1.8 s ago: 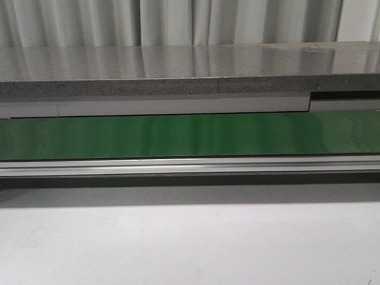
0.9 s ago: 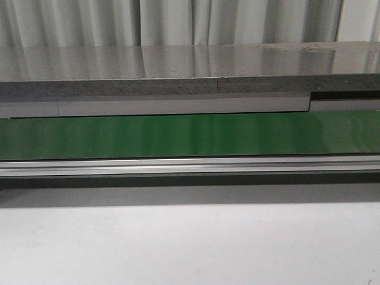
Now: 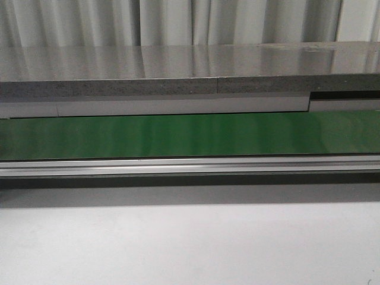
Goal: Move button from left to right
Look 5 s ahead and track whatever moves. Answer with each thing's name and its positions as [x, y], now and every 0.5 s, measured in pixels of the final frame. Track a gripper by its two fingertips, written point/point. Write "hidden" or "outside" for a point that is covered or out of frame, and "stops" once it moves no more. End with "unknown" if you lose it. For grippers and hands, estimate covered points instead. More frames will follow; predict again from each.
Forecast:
black push button with yellow cap: hidden hidden [9, 134] [24, 134] [49, 134] [74, 134] [100, 133] [124, 133] [147, 132] [169, 132] [192, 131]

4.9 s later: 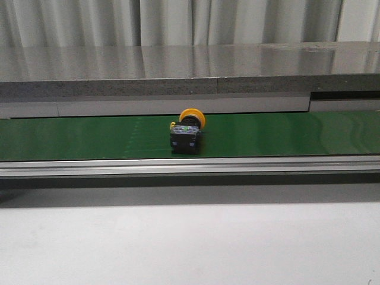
black push button with yellow cap: [187, 131] [212, 131] [235, 130] [256, 130] [281, 127] [299, 115] hidden hidden hidden hidden hidden
robot's right gripper: outside [372, 67]/outside [284, 93]/[329, 98] [248, 110]/[289, 113] [256, 139]/[283, 140] [293, 111]/[319, 108] outside outside outside outside outside

